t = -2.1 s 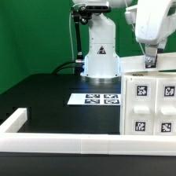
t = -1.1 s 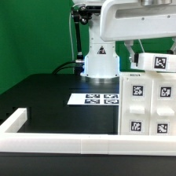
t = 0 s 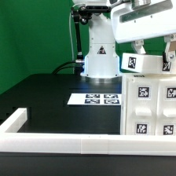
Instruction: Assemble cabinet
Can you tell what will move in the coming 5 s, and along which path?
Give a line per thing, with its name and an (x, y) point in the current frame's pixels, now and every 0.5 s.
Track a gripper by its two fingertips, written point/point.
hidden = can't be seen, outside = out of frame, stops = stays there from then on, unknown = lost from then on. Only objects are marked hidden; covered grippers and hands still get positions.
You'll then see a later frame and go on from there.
gripper: (146, 63)/(167, 61) (152, 65)/(159, 63) (156, 66)/(156, 63) (158, 55)/(167, 52) (153, 56)/(173, 51) (148, 52)/outside (145, 51)/outside (146, 52)/(172, 49) (152, 57)/(162, 54) (154, 64)/(160, 60) (150, 65)/(159, 61)

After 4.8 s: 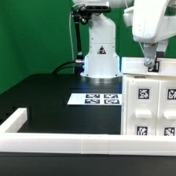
white cabinet top: (152, 67) (152, 66) (157, 67) (155, 66) (154, 67) (153, 68) (154, 69) (153, 69) stops
white cabinet body with doors: (153, 109) (152, 108) (151, 108) (151, 106) (153, 106) (153, 107) (154, 109) stops
gripper: (151, 66)/(158, 61) (146, 64)/(162, 61) (141, 64)/(169, 61) (143, 62)/(173, 62) (149, 63)/(174, 63) (154, 63)/(170, 64) (158, 66)/(162, 65) (161, 65)/(162, 66) (157, 56)/(174, 57) (151, 56)/outside (145, 56)/outside

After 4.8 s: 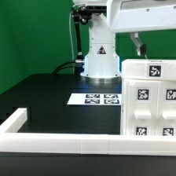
white cabinet top: (153, 70) (153, 70) (153, 70) (153, 70) (153, 70) (153, 70) (154, 70) (157, 71) (155, 71) (153, 70) (153, 70)
gripper: (146, 55)/outside (145, 57)/outside (151, 57)/(174, 52) (156, 59)/(168, 54) (162, 66)/(164, 60) (154, 70)/(159, 64) (148, 68)/(163, 64) (143, 69)/(171, 66) (142, 68)/(173, 67) (144, 66)/(171, 68) (151, 66)/(167, 68)

